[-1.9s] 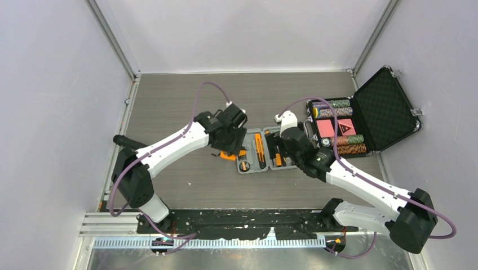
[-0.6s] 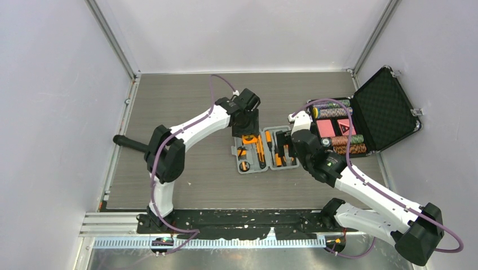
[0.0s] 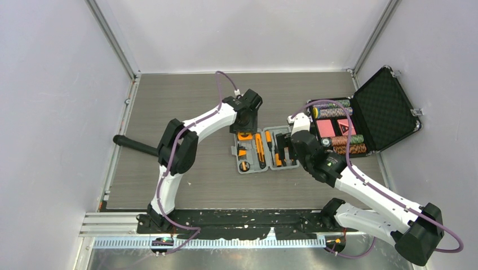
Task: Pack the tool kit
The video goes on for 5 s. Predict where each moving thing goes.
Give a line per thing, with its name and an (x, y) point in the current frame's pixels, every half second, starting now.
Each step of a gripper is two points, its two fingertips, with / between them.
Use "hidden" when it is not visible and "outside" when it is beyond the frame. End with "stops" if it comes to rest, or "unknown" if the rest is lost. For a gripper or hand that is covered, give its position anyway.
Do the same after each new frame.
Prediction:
orange tape measure: (245, 136) (243, 138) (243, 138) (242, 139) (238, 145) (232, 158) stops
grey plastic tool case: (267, 149) (267, 149) (267, 149) (265, 151) (262, 157) (256, 170) stops
robot's left gripper: (239, 133)/(252, 133) (236, 135)/(252, 136) (228, 138)/(244, 137) (232, 148)/(239, 147) (234, 156)/(234, 156) (222, 178)/(224, 177) (213, 176)/(221, 173) (219, 171)/(224, 169) (218, 162)/(224, 158) stops
robot's right gripper: (280, 146)/(302, 141) (279, 147)/(300, 142) (275, 140)/(292, 139) (267, 144)/(281, 143) (260, 147)/(273, 146) (240, 163)/(250, 158) (232, 155)/(237, 152) (234, 159)/(237, 157) (235, 163)/(239, 160) (226, 151)/(231, 147) (227, 157)/(229, 155)

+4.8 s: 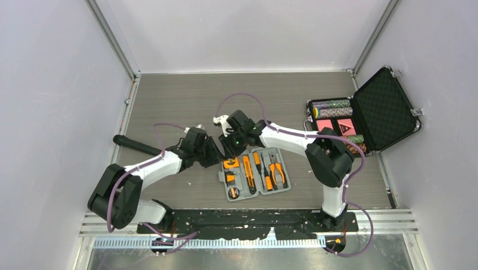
robot's left gripper: (219, 161)/(224, 158) (222, 162)/(226, 159) (219, 160)/(226, 157) (220, 156)/(227, 152) (222, 158)/(228, 155) (223, 159)/(227, 156) (221, 159)/(227, 156) (213, 153)/(225, 149) (213, 175)/(223, 172) (221, 174)/(223, 173) (227, 165)/(227, 165)
robot's right gripper: (226, 157)/(230, 154) (229, 161)/(230, 160) (229, 157)/(232, 155) (232, 153)/(235, 151) (232, 157)/(234, 155) (233, 156)/(235, 155) (228, 154)/(230, 153) (257, 129)/(268, 126) (280, 161)/(289, 162) (275, 163)/(282, 164) (273, 163)/(278, 164)

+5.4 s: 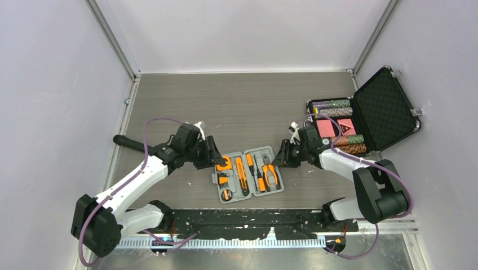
orange tape measure: (223, 163) (223, 163) (224, 163) (240, 149) (247, 141) hidden hidden hidden hidden hidden hidden
grey plastic tool case: (248, 175) (248, 175) (249, 175) (262, 159) (266, 151) (260, 148) (256, 149) stops
robot's left gripper: (215, 164)/(224, 161) (207, 176)/(217, 173) (208, 176)/(217, 172) (202, 166)/(211, 162) (203, 172)/(212, 168) (209, 172)/(214, 170) (222, 171)/(224, 168) (226, 164)/(228, 162) (231, 160)/(234, 158) (238, 157)/(240, 156) (240, 160)/(242, 160)
robot's right gripper: (272, 163)/(278, 165) (272, 161)/(276, 161) (275, 164)/(278, 164) (286, 145)/(287, 145) (286, 123)/(287, 123) (262, 128)/(263, 127) (245, 143)/(246, 142) (251, 140)/(261, 134) (253, 148)/(263, 143) (250, 146)/(259, 142) (248, 145)/(257, 141)

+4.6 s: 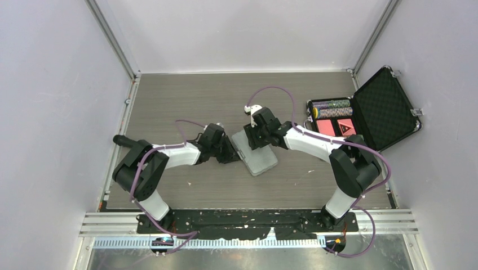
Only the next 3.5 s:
robot's left gripper: (239, 159)/(241, 158) (240, 159)/(241, 158) (242, 159)/(242, 158) (242, 158)/(243, 157) (249, 150)/(249, 150) (224, 124)/(230, 124) (155, 136)/(179, 131) (121, 154)/(145, 143)
robot's right gripper: (250, 146)/(259, 141) (248, 145)/(257, 140) (247, 145)/(256, 140) (247, 146)/(256, 141) (244, 142)/(253, 137) (245, 147)/(255, 142) (287, 126)/(308, 127) (341, 131)/(366, 138)

